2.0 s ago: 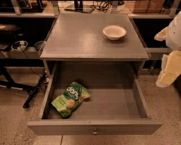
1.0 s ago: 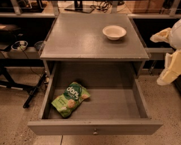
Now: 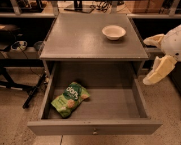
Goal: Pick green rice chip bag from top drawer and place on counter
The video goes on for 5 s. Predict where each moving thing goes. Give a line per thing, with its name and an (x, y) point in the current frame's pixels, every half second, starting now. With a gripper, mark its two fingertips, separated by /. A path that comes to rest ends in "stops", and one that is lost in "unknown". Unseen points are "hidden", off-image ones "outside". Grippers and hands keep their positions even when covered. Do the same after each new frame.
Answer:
robot gripper: (144, 42)/(144, 82) (144, 42)/(142, 83) (143, 45)/(136, 86) (137, 49)/(125, 87) (130, 53)/(115, 88) (121, 58)/(110, 90) (115, 61)/(107, 91) (111, 63)/(104, 92) (107, 64)/(100, 94) (102, 66)/(96, 95) (96, 67)/(90, 96)

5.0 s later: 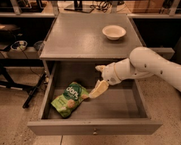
robot gripper: (96, 67)/(90, 96) (93, 69)/(86, 97) (91, 70)/(83, 98) (90, 72)/(81, 99) (88, 74)/(79, 100) (87, 76)/(77, 102) (85, 78)/(75, 103) (81, 79)/(70, 103) (78, 80)/(69, 102) (76, 82)/(68, 99) (75, 82)/(68, 98)

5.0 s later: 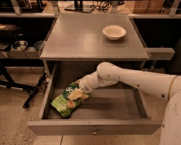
green rice chip bag: (70, 100) (69, 100) (68, 101) (70, 100) (71, 97) (72, 93) (74, 89) (73, 83) (72, 76) (70, 69) (70, 58)
robot gripper: (75, 82)/(68, 98) (73, 84)/(68, 97) (72, 85)/(67, 97) (72, 84)/(70, 92) (74, 82)/(72, 87) (76, 78)/(73, 83) (77, 74)/(75, 80) (77, 67)/(74, 73) (75, 59)/(72, 65) (73, 52)/(69, 58) (73, 41)/(69, 47)

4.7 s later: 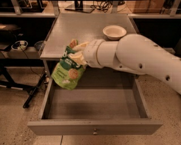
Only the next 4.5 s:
green rice chip bag: (70, 67) (70, 54) (72, 46) (74, 40) (72, 34) (71, 30) (73, 33) (74, 38) (73, 41) (73, 44)
robot gripper: (72, 49)/(69, 55) (73, 36)/(69, 43) (75, 28)/(71, 35) (76, 23)/(72, 29) (74, 17)/(70, 23) (72, 14)/(70, 21) (74, 18)/(72, 24) (75, 22)/(73, 28) (75, 24)/(73, 30) (75, 26)/(72, 32)

